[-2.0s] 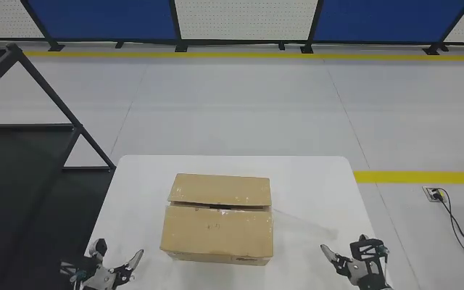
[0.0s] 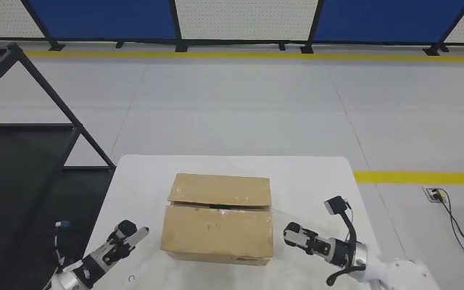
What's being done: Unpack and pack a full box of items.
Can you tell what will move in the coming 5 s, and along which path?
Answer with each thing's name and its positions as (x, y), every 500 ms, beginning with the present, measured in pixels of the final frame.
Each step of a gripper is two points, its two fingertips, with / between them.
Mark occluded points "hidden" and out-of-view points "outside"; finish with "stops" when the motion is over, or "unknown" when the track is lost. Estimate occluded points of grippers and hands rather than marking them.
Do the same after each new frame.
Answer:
robot's left gripper: (131, 225)/(146, 230) (136, 222)/(143, 223) (136, 222)/(143, 223) (136, 222)/(143, 223) (136, 222)/(143, 223) (136, 222)/(143, 223) (146, 231)/(158, 234) (157, 233)/(171, 235) (153, 231)/(166, 232) stops
robot's right gripper: (285, 234)/(286, 231) (275, 220)/(279, 219) (274, 232)/(269, 224) (283, 281)/(270, 251) outside/(264, 279) outside/(255, 282) outside/(257, 277) outside/(259, 279) outside/(257, 279) (266, 248)/(264, 244) (264, 227)/(263, 234)

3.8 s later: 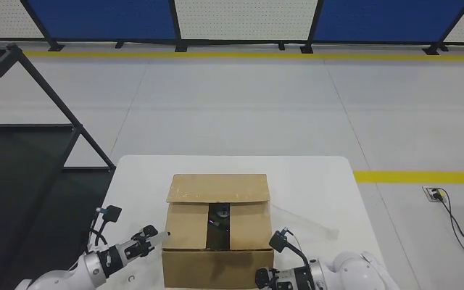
robot's left gripper: (155, 232)/(168, 234) (153, 231)/(166, 232) (153, 231)/(166, 232) (149, 226)/(158, 228) stops
robot's right gripper: outside/(258, 278) outside/(260, 270) (265, 228)/(264, 233) (263, 195)/(264, 215) (261, 179)/(261, 202) (255, 162)/(255, 185) (251, 160)/(253, 182) (253, 140)/(251, 168) (255, 129)/(254, 158) stops

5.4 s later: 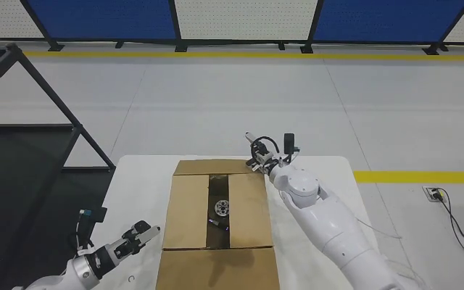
robot's left gripper: (147, 227)/(158, 229) (147, 227)/(158, 229) (146, 225)/(157, 227) (134, 221)/(144, 216) (131, 218)/(137, 209) (129, 220)/(135, 210) (126, 221)/(132, 210) (111, 225)/(113, 214) (111, 225)/(112, 214) (99, 228)/(102, 217) (97, 234)/(101, 226)
robot's right gripper: (247, 133)/(251, 163) (242, 138)/(248, 166) (231, 139)/(233, 167) (221, 167)/(227, 192) (198, 191)/(215, 212) (185, 194)/(207, 214) (171, 185)/(191, 201) (140, 179)/(163, 195) (137, 182)/(160, 197) (127, 182)/(150, 199) (111, 193)/(141, 209)

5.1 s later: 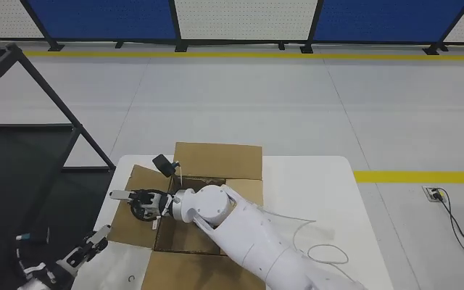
robot's left gripper: (100, 236)/(107, 227) (108, 240)/(124, 226) (111, 242)/(137, 228) (118, 240)/(150, 233) (125, 239)/(158, 235) (125, 237)/(158, 234) (94, 220)/(127, 215) (100, 204)/(120, 204) (157, 215)/(167, 216) (164, 217)/(175, 215) (206, 214)/(222, 207)
robot's right gripper: (112, 193)/(141, 208) (112, 181)/(140, 194) (131, 164)/(151, 176) (146, 166)/(163, 177) (156, 174)/(171, 184) (157, 178)/(171, 187) (158, 189)/(170, 195) (197, 195)/(198, 198) (230, 212)/(227, 218) (230, 214)/(225, 216) (281, 245)/(262, 234)

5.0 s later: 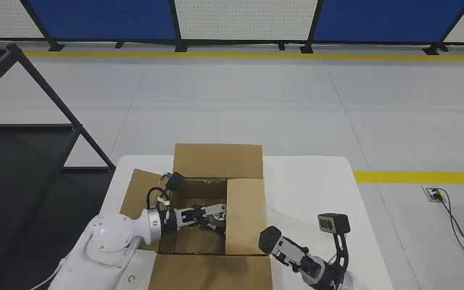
robot's left gripper: (206, 214)/(222, 207) (227, 213)/(249, 206) (232, 205)/(251, 201) (250, 197)/(272, 197) (276, 195)/(302, 194) (283, 199)/(310, 197) (282, 197)/(308, 194) (262, 176)/(280, 170) (212, 176)/(218, 172) (212, 176)/(218, 171) (180, 182)/(172, 177)
robot's right gripper: (281, 245)/(262, 234) (285, 261)/(265, 247) (269, 264)/(256, 250) (269, 271)/(259, 254) (291, 272)/(284, 254) (285, 258)/(286, 247) (280, 236)/(285, 237) (296, 226)/(301, 236) (293, 221)/(299, 233) (293, 221)/(299, 233) (288, 213)/(297, 226)

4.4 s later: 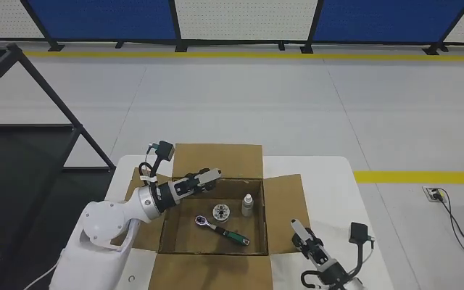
robot's left gripper: (213, 176)/(218, 171) (187, 180)/(180, 174) (158, 192)/(145, 185) (156, 196)/(143, 188) (162, 195)/(145, 188) (159, 197)/(142, 191) (153, 200)/(130, 196) (155, 200)/(134, 194) (158, 199)/(136, 194) (156, 200)/(134, 196) (156, 201)/(134, 197)
robot's right gripper: (293, 221)/(299, 233) (288, 215)/(296, 227) (285, 210)/(295, 225) (258, 219)/(274, 219) (231, 220)/(255, 217) (198, 237)/(235, 214) (205, 215)/(247, 196) (216, 205)/(257, 193) (220, 206)/(260, 194) (234, 199)/(254, 194) (237, 200)/(257, 195)

